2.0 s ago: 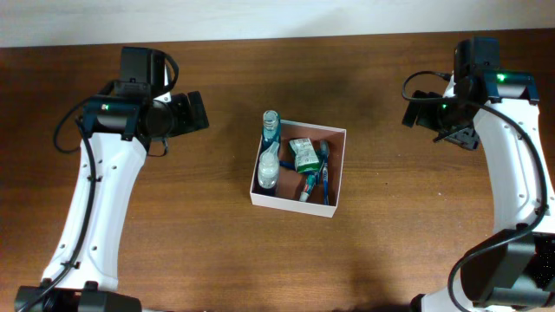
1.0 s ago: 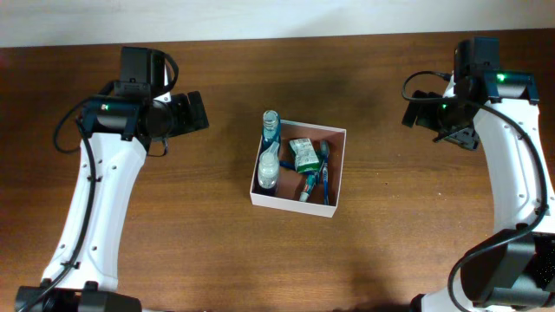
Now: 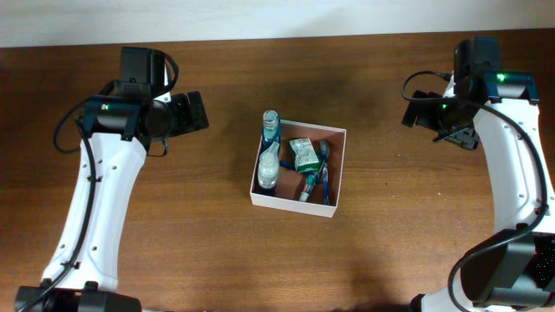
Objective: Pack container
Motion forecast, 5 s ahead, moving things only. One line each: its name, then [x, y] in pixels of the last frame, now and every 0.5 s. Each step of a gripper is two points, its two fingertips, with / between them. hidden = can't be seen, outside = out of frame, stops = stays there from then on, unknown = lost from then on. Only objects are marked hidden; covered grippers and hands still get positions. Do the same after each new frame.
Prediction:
robot's right gripper: [407, 121]/[448, 138] [407, 121]/[448, 138] [407, 121]/[448, 138] [409, 116]/[460, 128] [426, 200]/[480, 197] [446, 158]/[496, 164] [446, 164]/[490, 174] [430, 172]/[471, 183] [413, 177]/[455, 186] [396, 186]/[440, 189] [395, 186]/[440, 189]

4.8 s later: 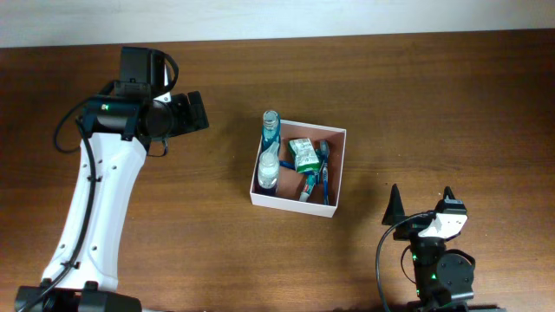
robot's left gripper: [156, 126]/[200, 114] [156, 126]/[200, 114] [156, 126]/[200, 114] [156, 126]/[200, 114] [156, 126]/[200, 114] [156, 126]/[200, 114] [129, 121]/[180, 106] [105, 204]/[160, 194] [135, 236]/[181, 228] [148, 209]/[191, 204] [142, 204]/[185, 197]

